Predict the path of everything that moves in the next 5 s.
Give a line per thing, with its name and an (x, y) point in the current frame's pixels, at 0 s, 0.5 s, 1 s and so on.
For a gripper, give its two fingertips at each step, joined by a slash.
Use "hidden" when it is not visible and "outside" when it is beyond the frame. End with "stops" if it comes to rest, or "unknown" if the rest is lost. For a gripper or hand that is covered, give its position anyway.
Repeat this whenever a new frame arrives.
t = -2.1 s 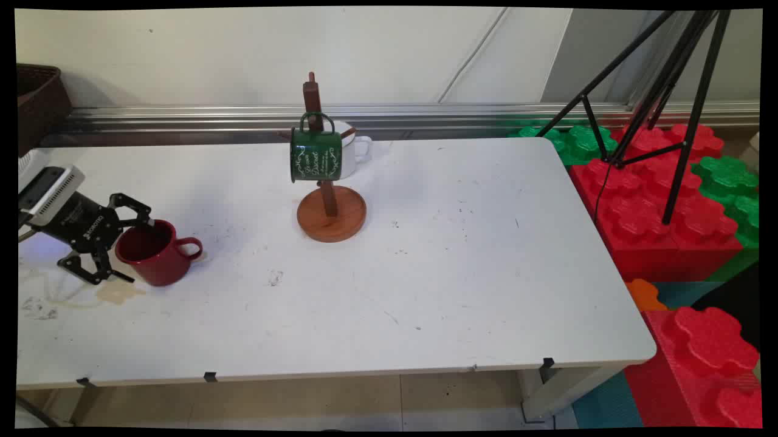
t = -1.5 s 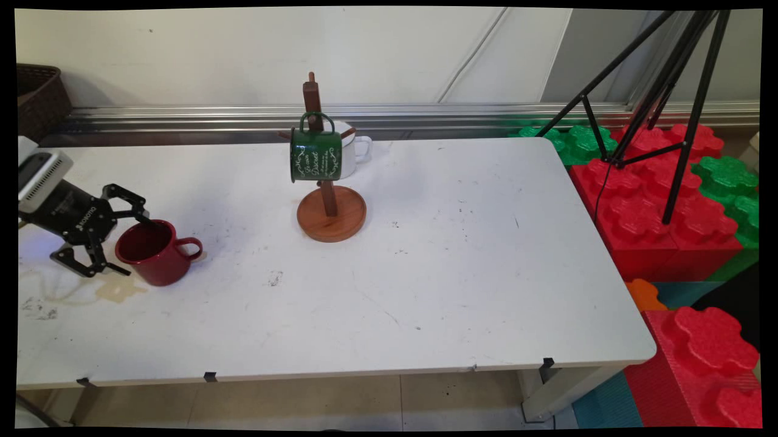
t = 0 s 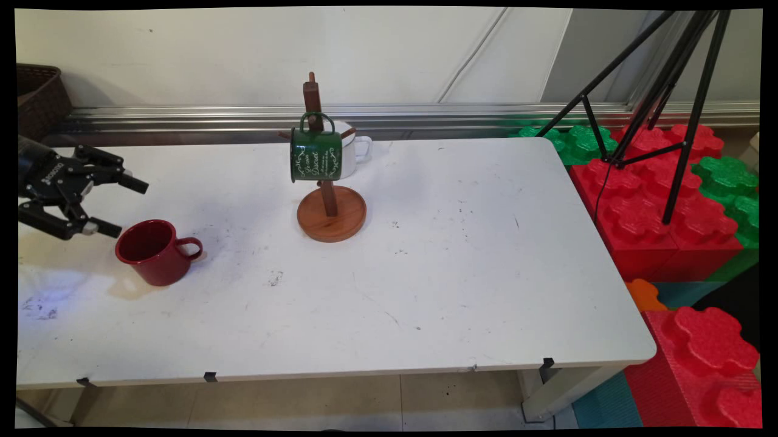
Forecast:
robot gripper: (120, 232)/(147, 188) (126, 215)/(154, 173) (132, 204)/(162, 164) (147, 190)/(175, 152) (181, 183)/(204, 147) (215, 175)/(233, 141) (245, 177)/(258, 145) (275, 176)/(283, 146) (294, 177)/(300, 148) (301, 177)/(306, 149) (312, 172)/(314, 154)

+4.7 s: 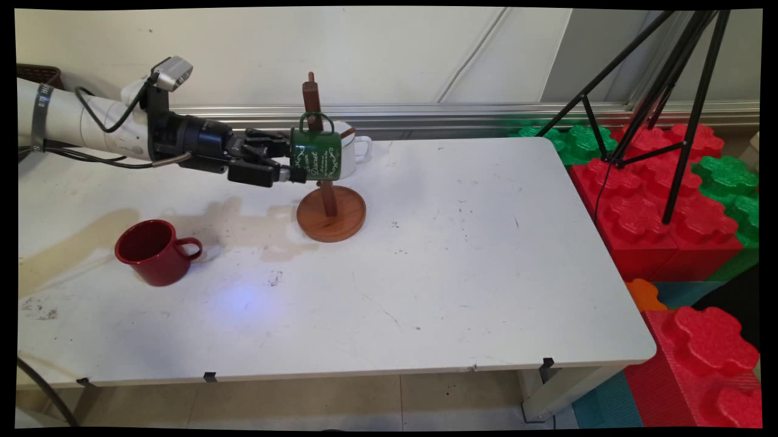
green mug: (316, 153) (316, 152) (316, 150) (314, 148) (308, 148) (288, 150) (260, 151) (226, 148) (204, 149) (189, 153) (180, 160)
robot gripper: (306, 176)/(310, 151) (316, 168)/(317, 158) (319, 164)/(319, 158) (316, 163)/(316, 157) (309, 167)/(310, 160) (288, 170)/(289, 163) (258, 171)/(259, 164) (222, 170)/(225, 163) (200, 171)/(203, 164) (185, 174)/(188, 167) (175, 180)/(178, 173)

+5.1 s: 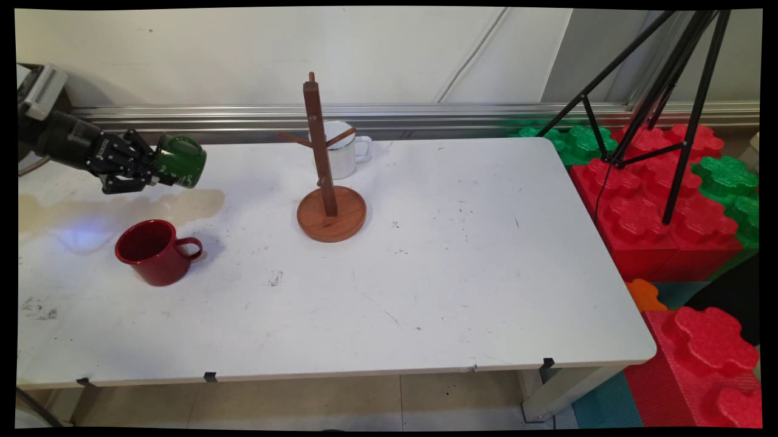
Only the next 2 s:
green mug: (179, 161) (170, 173) (170, 182) (171, 190) (170, 195)
robot gripper: (174, 181)/(176, 174) (163, 192)/(166, 186) (162, 202)/(165, 195) (162, 209)/(166, 203) (160, 214)/(164, 208)

